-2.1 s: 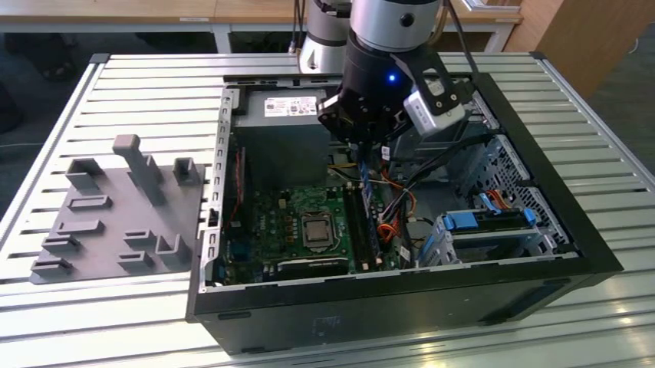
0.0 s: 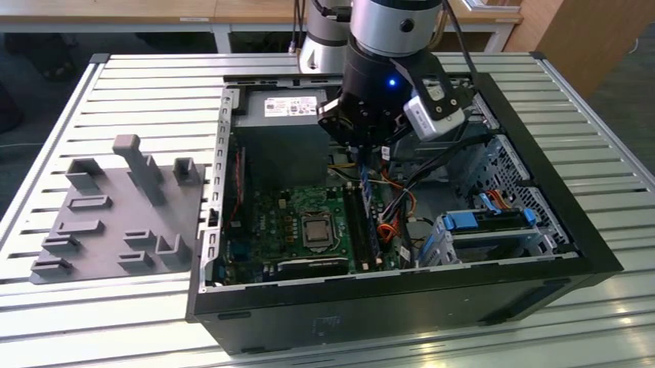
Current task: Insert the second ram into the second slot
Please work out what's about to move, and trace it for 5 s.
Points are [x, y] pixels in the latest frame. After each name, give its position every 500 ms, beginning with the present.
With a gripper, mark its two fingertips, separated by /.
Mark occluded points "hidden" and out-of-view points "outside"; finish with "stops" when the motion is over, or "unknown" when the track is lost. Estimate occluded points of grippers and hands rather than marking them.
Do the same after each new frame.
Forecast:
blue RAM stick: [367, 190] [367, 191] [367, 192] [366, 193] [366, 195] [366, 197] [365, 200] [365, 202] [365, 204] stops
gripper: [364, 162]/[361, 162] [364, 163]/[361, 163] [364, 163]/[361, 163] [364, 164]/[361, 164] [363, 166]/[361, 166] [363, 169]/[360, 169] [362, 173]/[359, 173] [361, 176]/[359, 176] [361, 178]/[358, 178] [361, 181]/[358, 181] [360, 184]/[358, 184]

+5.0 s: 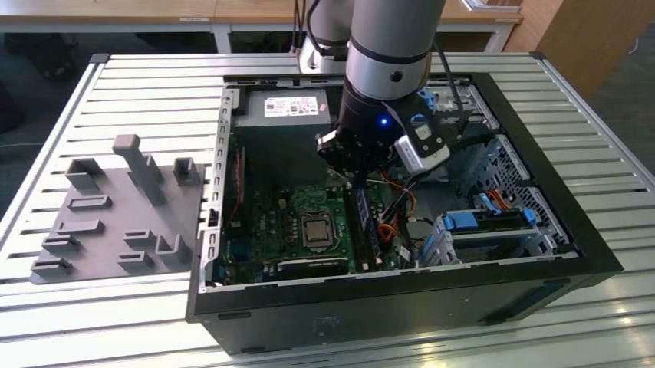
gripper: [360, 184]/[358, 184] [360, 186]/[357, 186] [360, 187]/[357, 187] [360, 188]/[357, 188] [361, 190]/[358, 190] [360, 192]/[358, 193] [360, 194]/[357, 195] stops

